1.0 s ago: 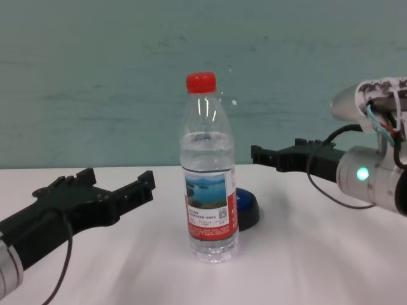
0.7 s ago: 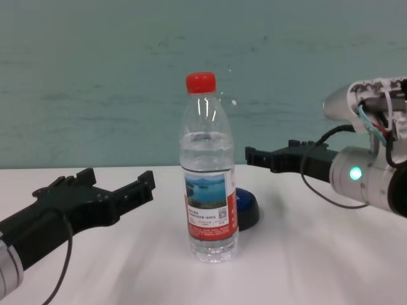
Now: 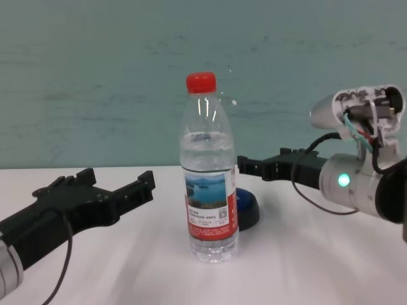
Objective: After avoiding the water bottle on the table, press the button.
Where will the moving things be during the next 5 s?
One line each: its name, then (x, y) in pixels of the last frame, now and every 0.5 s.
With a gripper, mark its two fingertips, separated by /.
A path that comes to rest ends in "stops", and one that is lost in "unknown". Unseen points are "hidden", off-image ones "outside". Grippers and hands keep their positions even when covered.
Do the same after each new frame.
robot's right gripper: (233, 157)/(273, 151) (230, 169)/(270, 163) (229, 177)/(268, 170) (231, 172)/(271, 166) (246, 157)/(288, 153) (270, 147)/(313, 145) (284, 145)/(329, 144) (292, 145)/(340, 144) (298, 145)/(348, 144) (295, 147)/(347, 145) (288, 152)/(341, 149)

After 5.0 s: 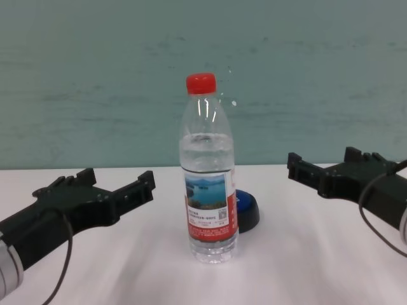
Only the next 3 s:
robot's right gripper: (288, 152)/(341, 149) (279, 157)/(333, 152) (272, 163)/(326, 158) (270, 166)/(323, 161) stops

